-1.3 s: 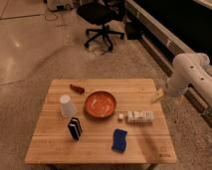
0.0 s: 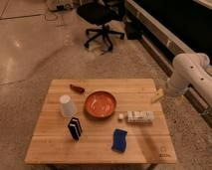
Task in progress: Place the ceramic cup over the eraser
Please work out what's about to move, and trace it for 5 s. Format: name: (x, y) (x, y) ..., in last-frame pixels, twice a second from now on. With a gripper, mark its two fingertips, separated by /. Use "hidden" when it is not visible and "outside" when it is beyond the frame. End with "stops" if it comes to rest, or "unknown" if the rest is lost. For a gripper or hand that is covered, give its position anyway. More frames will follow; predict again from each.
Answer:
robot's right gripper: (154, 103)/(177, 103) (154, 103)/(177, 103) (140, 99)/(162, 98) (113, 98)/(134, 92) (89, 101)/(109, 93) (83, 103)/(103, 94) (82, 103)/(102, 94) (73, 102)/(92, 94) (63, 101)/(81, 92) (57, 103)/(75, 93) (63, 103)/(71, 97)

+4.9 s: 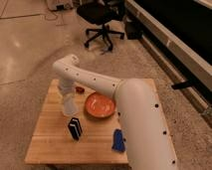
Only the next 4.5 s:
white cup: (69, 106) (70, 106) (71, 99) (73, 96) (67, 106) (68, 112) (69, 118) (70, 123) (71, 127) (71, 130)
robot's right gripper: (61, 103)/(72, 96) (66, 100)/(67, 99) (68, 92)/(69, 91) (70, 89)/(71, 88) (64, 97)/(65, 95) (64, 105)/(65, 104) (64, 110)/(66, 109) (64, 115)/(67, 112) (60, 127)/(73, 111) (57, 132)/(75, 112)

